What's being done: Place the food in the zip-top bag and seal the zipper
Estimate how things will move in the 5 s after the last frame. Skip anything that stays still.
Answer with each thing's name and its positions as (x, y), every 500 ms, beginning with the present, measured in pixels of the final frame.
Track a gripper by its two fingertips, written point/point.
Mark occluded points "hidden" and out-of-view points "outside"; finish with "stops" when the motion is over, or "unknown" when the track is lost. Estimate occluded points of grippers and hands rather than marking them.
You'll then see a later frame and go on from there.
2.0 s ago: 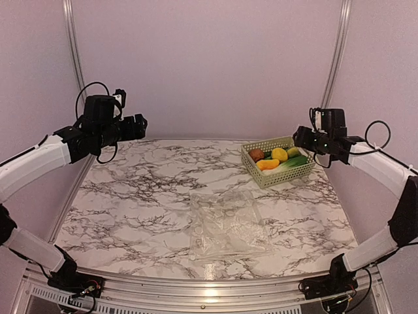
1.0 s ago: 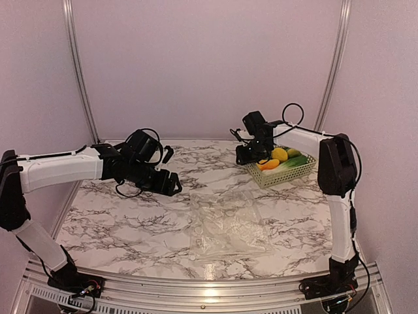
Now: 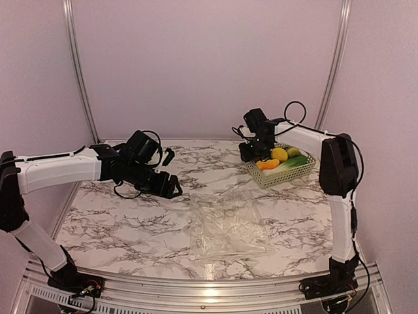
pale green perforated basket: (278, 162) (278, 165) (281, 179) (282, 180) (283, 180) (282, 181) (277, 185) (273, 187) (273, 187) (277, 187) (275, 194)
clear zip-top bag: (228, 226) (228, 226) (228, 226) (221, 223) (213, 221) (206, 217) (198, 208) (194, 204) stops
yellow lemon: (280, 155) (279, 157) (283, 169) (284, 170) (284, 171) (284, 172) (277, 175) (272, 177) (272, 177) (272, 176) (268, 189)
round yellow-green fruit: (294, 153) (291, 153) (295, 164) (295, 165) (295, 165) (294, 166) (283, 166) (276, 167) (276, 167) (272, 166) hidden
orange-yellow mango: (268, 164) (269, 167) (276, 183) (276, 184) (277, 185) (277, 187) (275, 192) (274, 196) (274, 196) (279, 194) (277, 207)
green and white bok choy: (287, 166) (289, 166) (296, 179) (297, 180) (297, 182) (297, 183) (293, 183) (290, 184) (290, 184) (289, 180) (286, 191)
brown potato: (257, 156) (256, 159) (261, 174) (262, 176) (262, 177) (263, 179) (260, 188) (258, 193) (258, 193) (263, 195) (260, 209)
bright green cucumber: (274, 156) (273, 157) hidden hidden hidden (276, 173) (268, 177) (264, 179) (264, 179) (264, 180) (258, 189)
dark green cucumber: hidden hidden hidden hidden hidden (270, 170) (261, 176) (256, 179) (256, 179) (255, 182) (250, 193)
robot's left gripper: (164, 190)/(181, 193) (165, 193)/(183, 196) (177, 204)/(194, 206) (187, 210)/(200, 209) (189, 212)/(189, 212) (166, 197)/(166, 197) (156, 189)/(156, 189) (154, 187)/(161, 186) (149, 183)/(161, 181) (160, 176)/(172, 178) (184, 208)/(193, 220)
robot's right gripper: (243, 159)/(251, 157) (252, 165)/(255, 164) (267, 189)/(271, 188) (257, 166)/(266, 165) (252, 168)/(263, 169) (249, 176)/(249, 176) (264, 197)/(264, 197) (246, 159)/(262, 158) (248, 166)/(262, 169) (250, 173)/(250, 173) (238, 190)/(248, 192)

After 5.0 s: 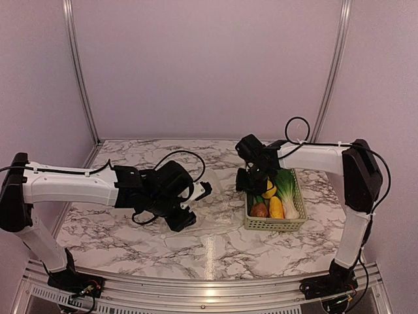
clear zip-top bag: (195, 205) (195, 207) (193, 202) (187, 184) (189, 178) (189, 177) (189, 175) (208, 162) (213, 152) (207, 155) (204, 157)
yellow lemon: (267, 190) (267, 190) (267, 190) (267, 190) (267, 190) (267, 190) (245, 157) (221, 134) (212, 138) (199, 160) (197, 191)
robot's left gripper: (185, 210)/(194, 223) (195, 219)/(200, 232) (199, 218)/(199, 219) (191, 187)/(191, 187) (194, 179)/(194, 179) (195, 178)/(195, 178) (198, 174)/(198, 174) (210, 156)/(211, 156) (202, 130)/(202, 130) (203, 133)/(203, 133) (196, 141)/(196, 141)
robot's right gripper: (238, 190)/(249, 193) (237, 174)/(253, 177) (243, 170)/(258, 172) (261, 174)/(279, 174) (263, 192)/(279, 190) (264, 192)/(275, 190) (244, 160)/(255, 161) (216, 138)/(224, 140) (214, 138)/(223, 139) (204, 137)/(218, 139) (223, 119)/(237, 123)

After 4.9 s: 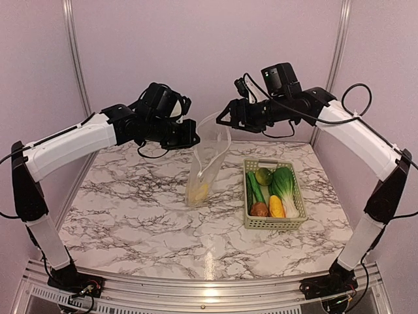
clear zip-top bag: (207, 158) (183, 151) (187, 168) (186, 168) (187, 169) (187, 169) (188, 170) (189, 171) (188, 172) (191, 171) (196, 170)
yellow lemon: (200, 192) (174, 182) (165, 192) (165, 192) (165, 192) (165, 192) (165, 192) (166, 192) (166, 192) (171, 195) (176, 199)
round yellow-green fruit: (264, 176) (264, 176) (264, 176) (264, 176) (264, 176) (263, 176) (259, 166) (251, 148) (213, 141) (199, 159) (191, 181)
robot's left gripper: (198, 140)/(198, 140) (171, 136)/(171, 136) (182, 153)/(182, 153) (183, 155)/(183, 155) (184, 157)/(184, 157) (184, 159)/(184, 159) (184, 160)/(184, 160) (186, 160)/(186, 160) (189, 157)/(190, 157) (190, 153)/(190, 153) (190, 149)/(190, 149)
robot's right gripper: (217, 121)/(232, 126) (254, 140)/(267, 139) (260, 163)/(271, 162) (268, 171)/(277, 171) (258, 168)/(273, 168) (253, 175)/(272, 175) (255, 176)/(268, 177) (247, 146)/(260, 147) (204, 138)/(214, 139) (195, 146)/(211, 146) (210, 139)/(227, 138)

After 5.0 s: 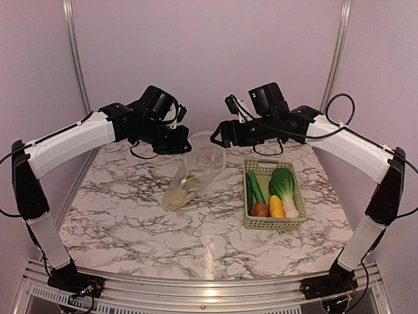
clear zip-top bag: (196, 169) (194, 169) (193, 169) (194, 169) (194, 169) (193, 169) (193, 169) (196, 170) (203, 166) stops
yellow lemon: (176, 199) (176, 199) (176, 199) (176, 199) (176, 199) (176, 199) (176, 199) (178, 199) (190, 199) stops
round yellow-green fruit: (190, 183) (189, 183) (189, 183) (189, 183) (189, 183) (189, 183) (189, 183) (191, 183) (200, 182) stops
orange-yellow mango: (276, 207) (276, 207) (276, 207) (276, 207) (277, 208) (275, 207) (266, 175) (225, 138) (204, 156) (200, 189) (201, 189)
robot's right gripper: (211, 140)/(229, 139) (244, 165)/(259, 166) (255, 193)/(271, 192) (263, 195)/(279, 194) (268, 206)/(282, 205) (268, 210)/(281, 209) (261, 178)/(272, 179) (221, 137)/(231, 138) (198, 141)/(214, 141) (224, 131)/(241, 131) (272, 153)/(288, 155)

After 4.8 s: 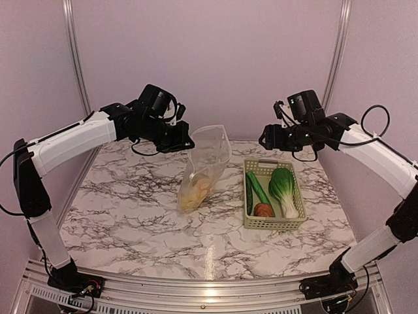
clear zip-top bag: (204, 167) (204, 167) (203, 167) (203, 167) (202, 167) (202, 167) (202, 167) (204, 167) (200, 164) (196, 171) (196, 176)
yellow lemon: (189, 200) (189, 200) (188, 200) (188, 200) (187, 200) (187, 200) (187, 200) (187, 199) (181, 189) (176, 191) (174, 191)
round yellow-green fruit: (200, 183) (200, 183) (200, 183) (199, 183) (199, 183) (199, 183) (199, 183) (200, 181) (194, 175) (192, 177) (190, 176)
orange-yellow mango: (201, 189) (201, 189) (200, 189) (200, 189) (199, 188) (199, 188) (199, 188) (200, 188) (195, 183) (191, 187) (189, 191)
green and white bok choy: (283, 191) (283, 191) (283, 192) (283, 193) (283, 194) (281, 188) (263, 140) (235, 106) (216, 125) (207, 140) (205, 156)
robot's left gripper: (193, 146)/(193, 146) (193, 147)/(193, 147) (193, 147)/(193, 147) (192, 148)/(192, 148) (189, 149)/(189, 149) (189, 150)/(189, 150) (190, 149)/(191, 149) (194, 144)/(194, 144) (191, 136)/(191, 136) (190, 139)/(190, 139) (190, 143)/(190, 143)
robot's right gripper: (261, 141)/(277, 143) (280, 174)/(294, 175) (279, 179)/(293, 179) (271, 179)/(288, 177) (272, 187)/(285, 186) (275, 176)/(281, 177) (265, 120)/(266, 120) (235, 81)/(236, 82) (217, 100)/(218, 100) (208, 119)/(217, 119) (209, 114)/(223, 111)

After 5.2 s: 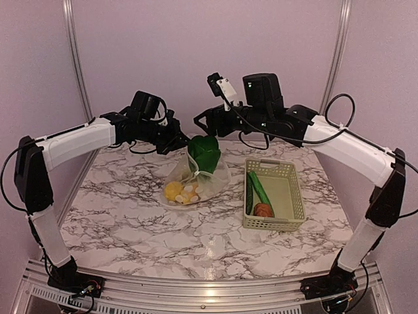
clear zip-top bag: (195, 177) (195, 177) (193, 177) (192, 174) (191, 175) (188, 175) (186, 175) (187, 176) (191, 175) stops
yellow lemon: (174, 191) (173, 191) (171, 191) (171, 191) (168, 190) (166, 189) (165, 188) (166, 189) (168, 192) stops
orange-yellow mango: (188, 193) (188, 193) (186, 193) (186, 194) (184, 193) (185, 191) (184, 188) (184, 186) (187, 182) stops
green and white bok choy: (204, 164) (205, 165) (211, 171) (218, 167) (204, 171) (198, 172) (194, 175) (197, 174) (200, 176) stops
robot's right gripper: (195, 121)/(210, 115) (192, 150)/(211, 141) (209, 164)/(216, 162) (222, 146)/(222, 146) (204, 157)/(204, 157) (198, 158)/(198, 158) (196, 163)/(197, 163) (193, 143)/(206, 146) (223, 166)/(233, 165) (228, 171)/(240, 170) (230, 188)/(240, 189)

